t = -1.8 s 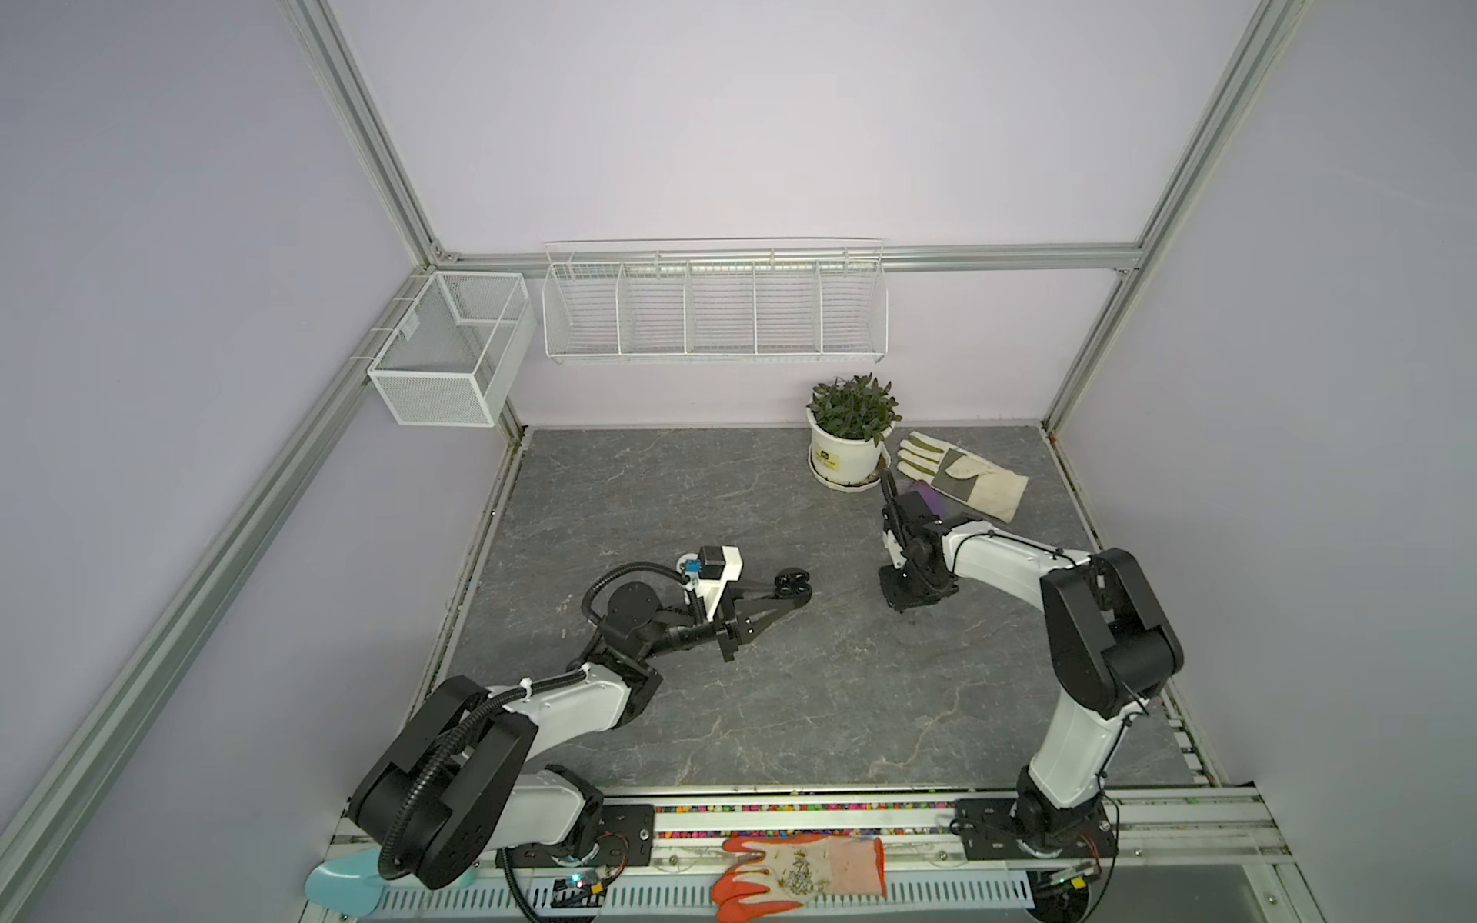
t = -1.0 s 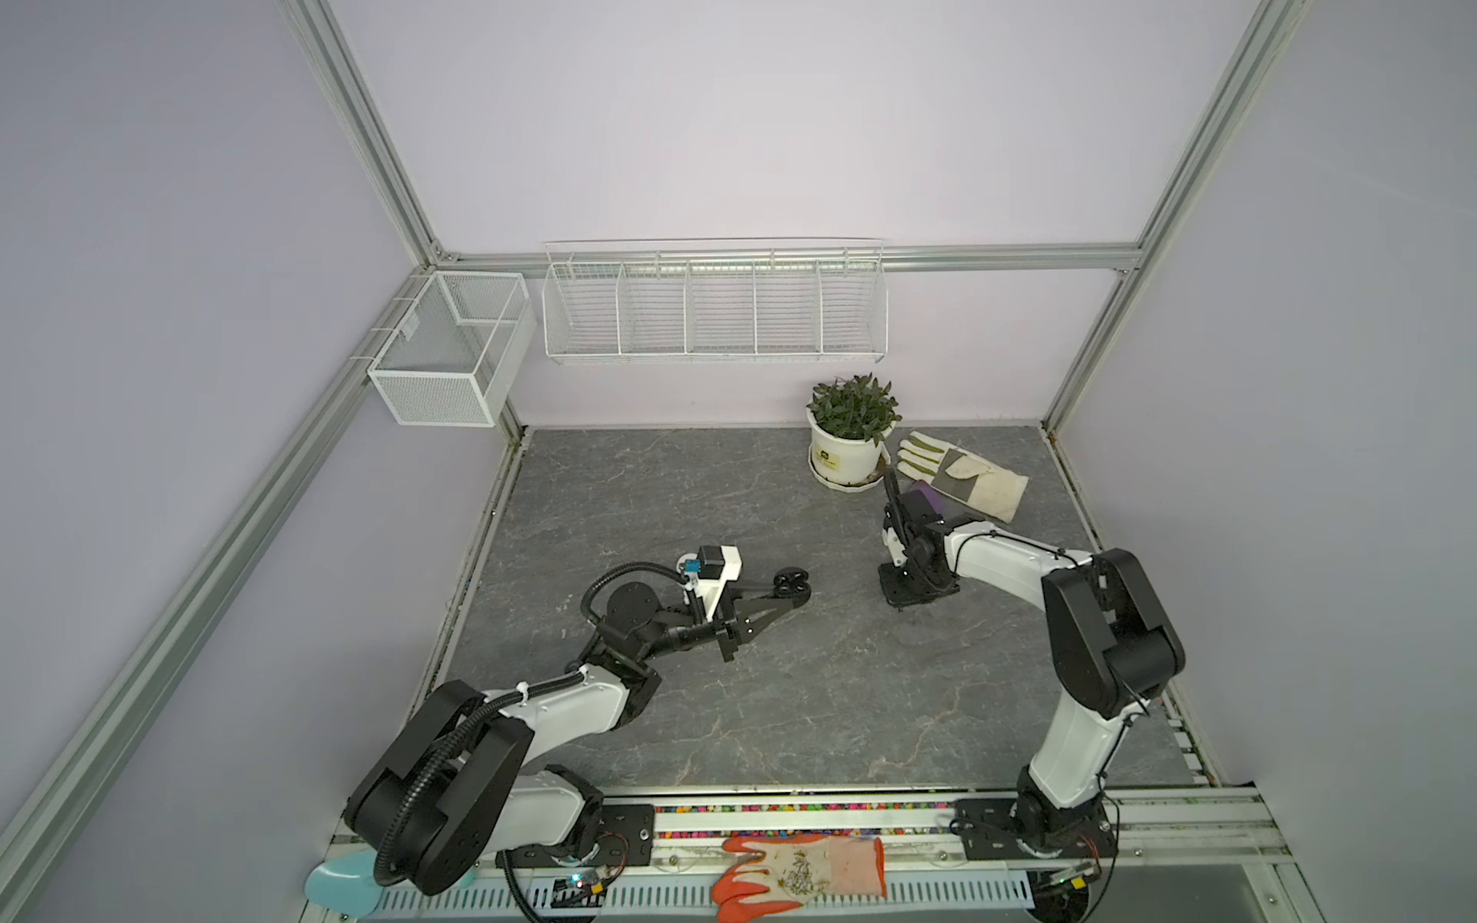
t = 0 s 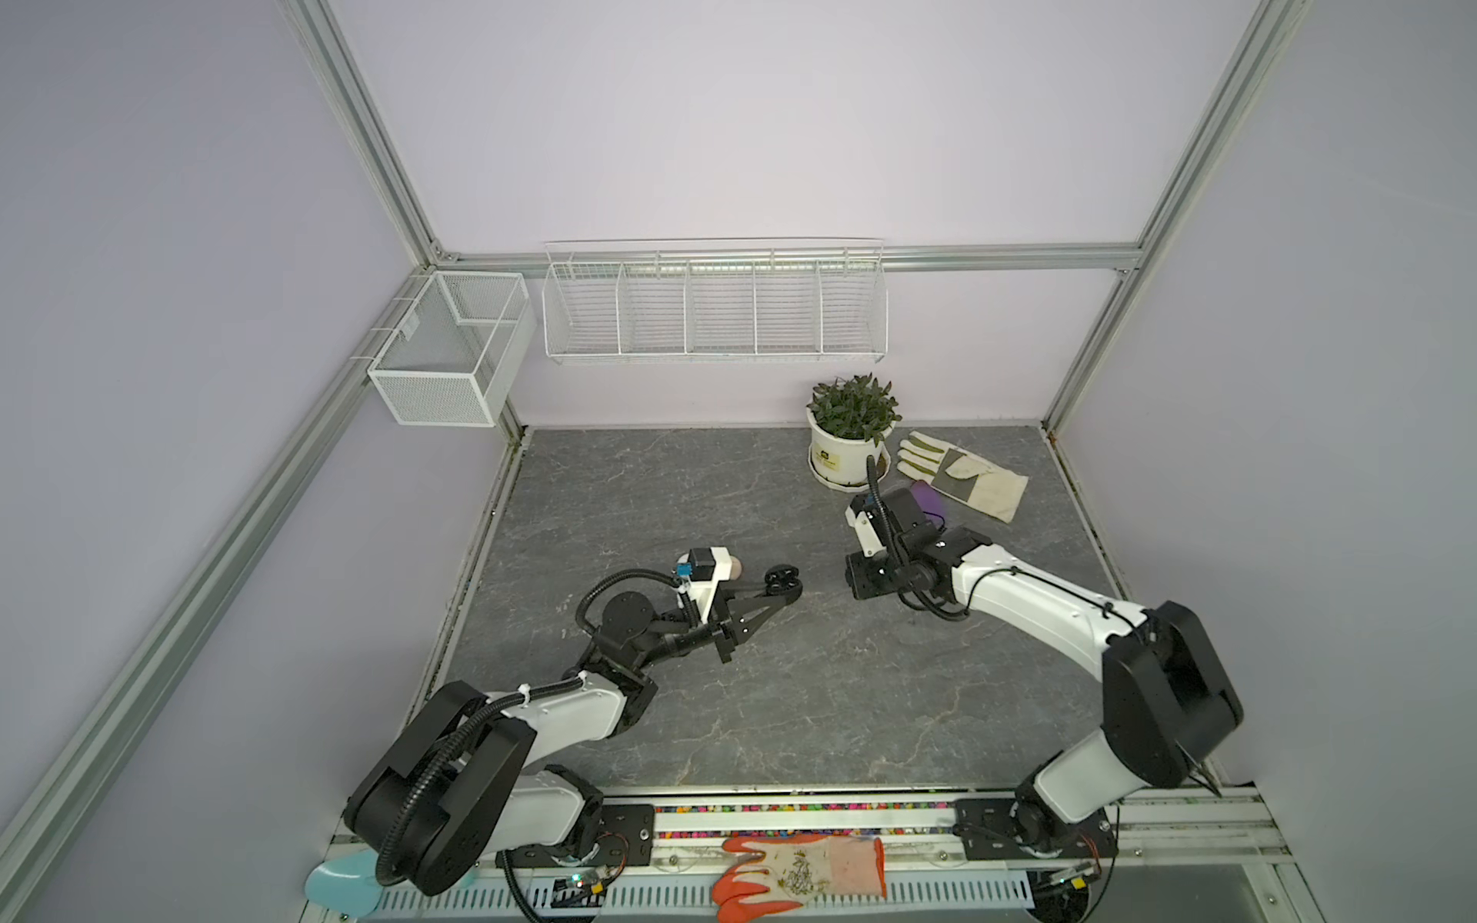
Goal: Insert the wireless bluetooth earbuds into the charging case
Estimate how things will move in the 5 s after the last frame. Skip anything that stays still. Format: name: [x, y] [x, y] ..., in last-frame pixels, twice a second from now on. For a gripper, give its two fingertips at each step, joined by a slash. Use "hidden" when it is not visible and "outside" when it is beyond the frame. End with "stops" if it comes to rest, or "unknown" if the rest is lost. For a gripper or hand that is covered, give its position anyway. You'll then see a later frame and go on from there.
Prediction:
small black earbud: [859, 593] hidden hidden hidden hidden hidden hidden hidden [786, 579] stops
robot's right gripper: [849, 577]/[855, 576] [834, 535]/[841, 532] [797, 544]/[804, 540] [793, 547]/[800, 543] [784, 552]/[791, 548] [783, 554]/[791, 551] [780, 558]/[792, 553] [778, 552]/[807, 538] [796, 539]/[829, 519] [787, 562]/[819, 539] [789, 563]/[822, 540]

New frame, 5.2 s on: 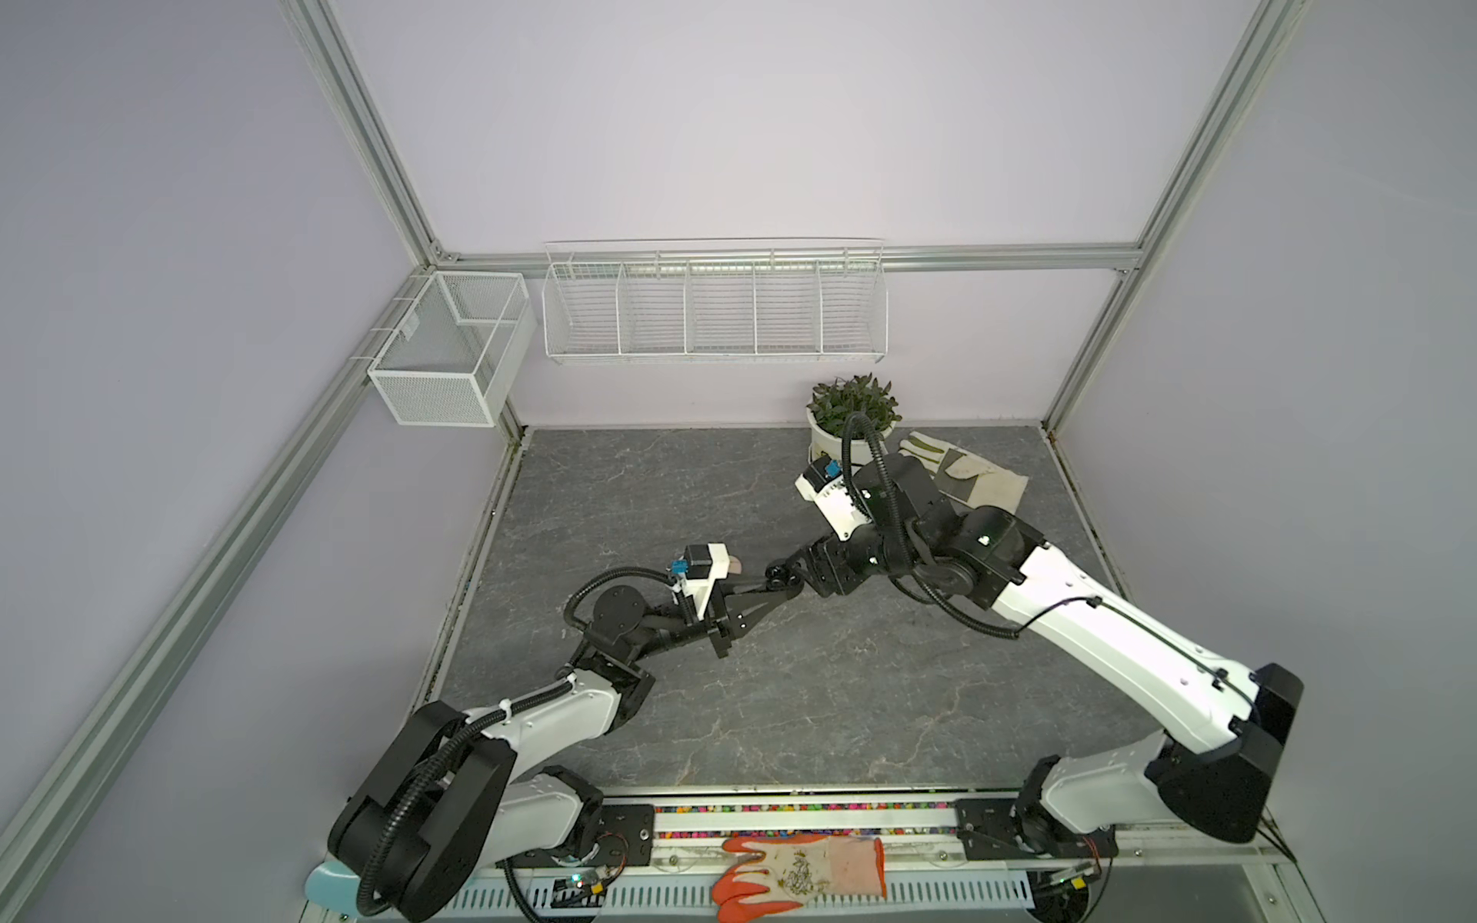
robot's left gripper: [779, 583]/[783, 594] [780, 587]/[784, 598] [784, 594]/[787, 605] [785, 594]/[788, 606] [786, 601]/[788, 612] [785, 601]/[787, 611] [785, 596]/[788, 605] [783, 583]/[788, 598] [708, 539]/[746, 554] stops
robot's right gripper: [789, 563]/[822, 540] [794, 562]/[821, 542] [784, 575]/[800, 562] [782, 583]/[789, 575] [781, 594]/[786, 585] [787, 600]/[791, 591] [785, 607]/[791, 593] [787, 592]/[791, 583] [763, 590]/[769, 587] [759, 564]/[767, 562] [771, 579]/[785, 574]

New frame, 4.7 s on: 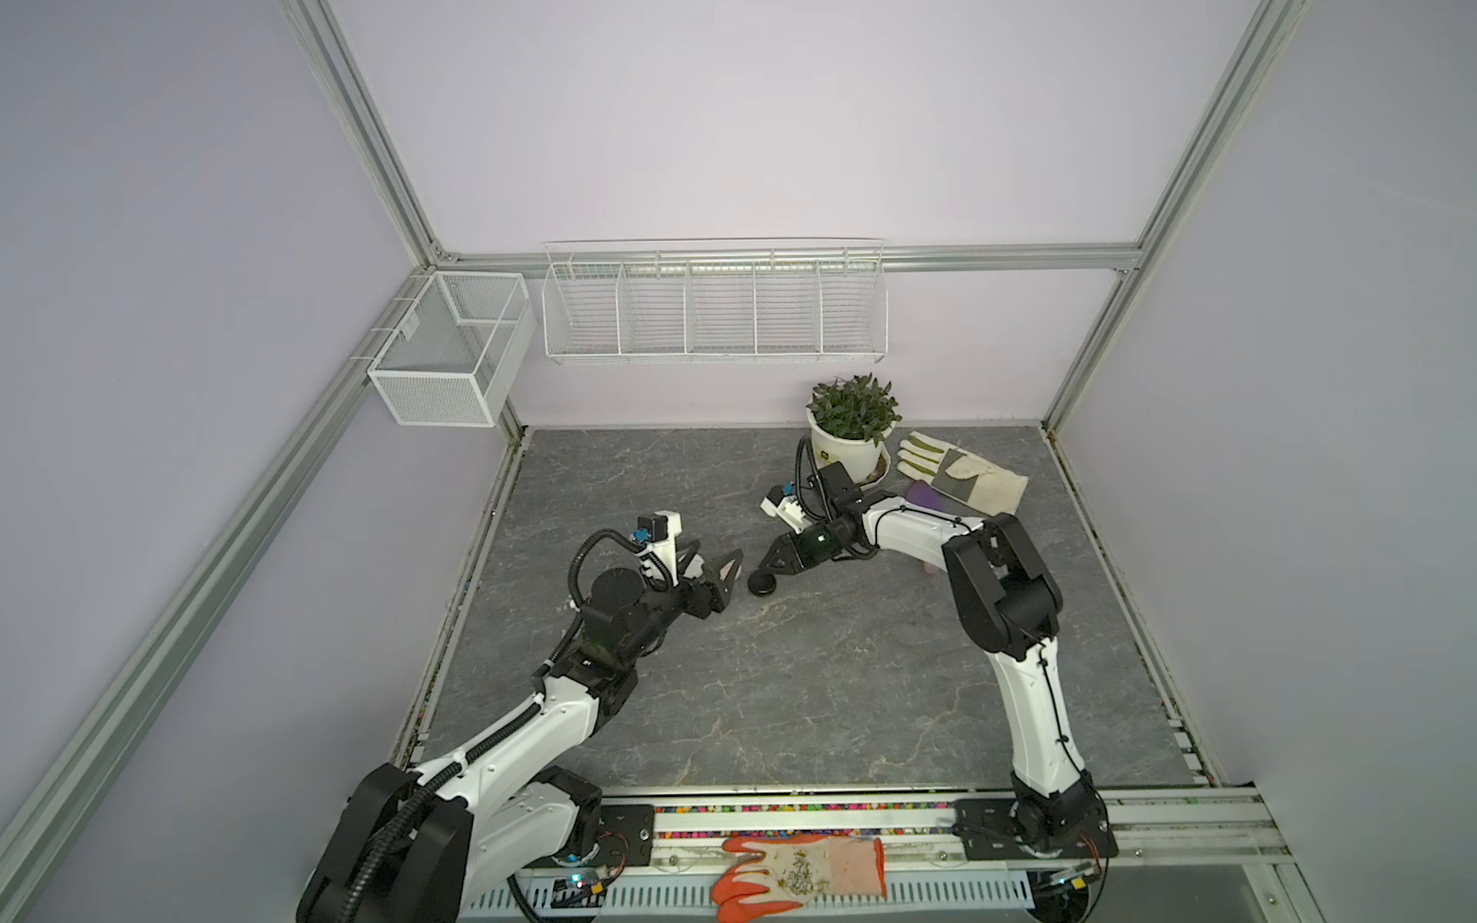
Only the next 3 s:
robot's left gripper: [699, 542]/[739, 553] [696, 546]/[735, 556] [681, 553]/[721, 560] [681, 557]/[720, 563] [652, 558]/[705, 557] [576, 555]/[629, 552] [559, 551]/[617, 542]
robot's right gripper: [761, 569]/[770, 566] [780, 599]/[799, 586] [773, 605]/[791, 587] [763, 595]/[781, 579] [786, 586]/[814, 563] [949, 580]/[993, 573] [960, 549]/[1009, 547]

